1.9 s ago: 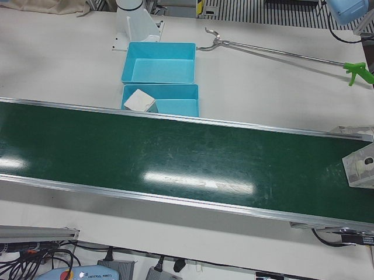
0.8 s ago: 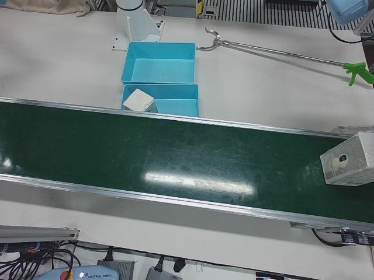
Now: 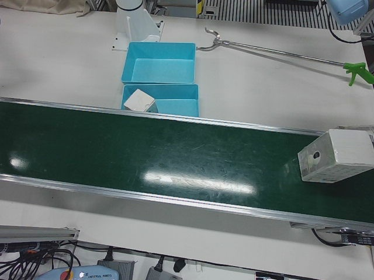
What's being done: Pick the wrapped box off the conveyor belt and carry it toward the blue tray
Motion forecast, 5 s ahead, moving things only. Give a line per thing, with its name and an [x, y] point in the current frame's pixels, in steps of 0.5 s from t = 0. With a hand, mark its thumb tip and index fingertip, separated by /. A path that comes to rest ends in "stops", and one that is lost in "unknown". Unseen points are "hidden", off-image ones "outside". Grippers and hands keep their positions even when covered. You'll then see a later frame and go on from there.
plastic-wrapped white box: [335, 155] [318, 153] [301, 151] [286, 149] [271, 148] [257, 146] [243, 145] [229, 143] [215, 142] [201, 140] [188, 139]

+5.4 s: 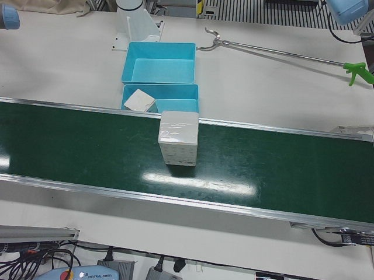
plastic-wrapped white box: [179, 138] [162, 136] [146, 134] [130, 132] [114, 131] [102, 129] [91, 128] [79, 127] [68, 126] [54, 124] [39, 122]
five-fingered robot hand: outside outside outside outside [12, 80]/[0, 136] [18, 82]/[0, 139] [20, 83]/[0, 140] [21, 84]/[0, 141] [22, 86]/[1, 141] [23, 88]/[3, 143] [25, 90]/[5, 145]

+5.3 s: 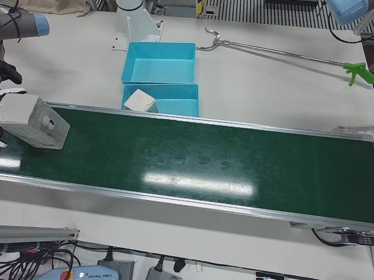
plastic-wrapped white box: [32, 121] [39, 100] [46, 79] [59, 60] [95, 53] [126, 48] [128, 55] [130, 61] [132, 67] [137, 58] [140, 54]
five-fingered robot hand: [26, 92]/[6, 146] [34, 72]/[21, 122] [41, 52]/[35, 99] [53, 36]/[53, 77] [89, 36]/[89, 67] [121, 37]/[121, 60] [125, 37]/[124, 66] [129, 36]/[127, 72] [132, 36]/[129, 78] [122, 30]/[116, 73] [117, 27]/[109, 71]

